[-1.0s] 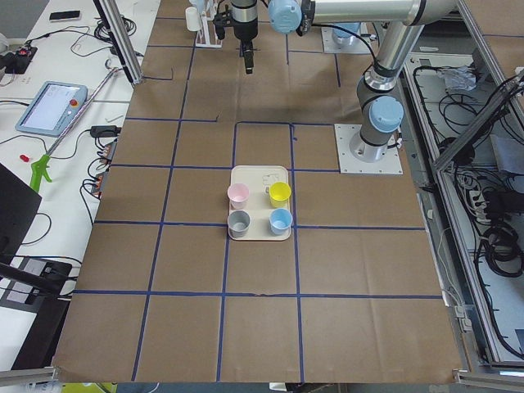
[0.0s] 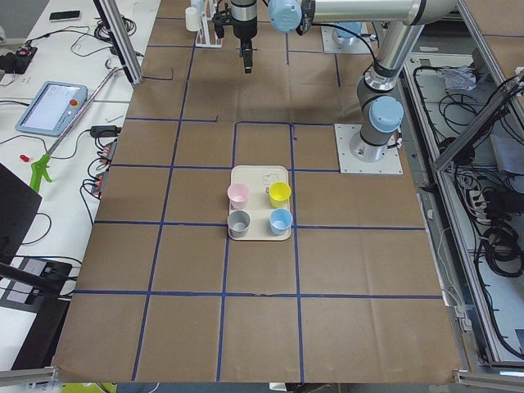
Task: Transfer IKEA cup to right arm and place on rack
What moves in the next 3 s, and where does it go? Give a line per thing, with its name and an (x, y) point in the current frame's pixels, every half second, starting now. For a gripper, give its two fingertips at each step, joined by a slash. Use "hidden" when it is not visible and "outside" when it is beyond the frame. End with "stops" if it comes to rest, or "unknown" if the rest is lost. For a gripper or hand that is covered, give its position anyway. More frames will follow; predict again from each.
robot's right gripper: outside outside outside outside (262, 4)/outside outside outside

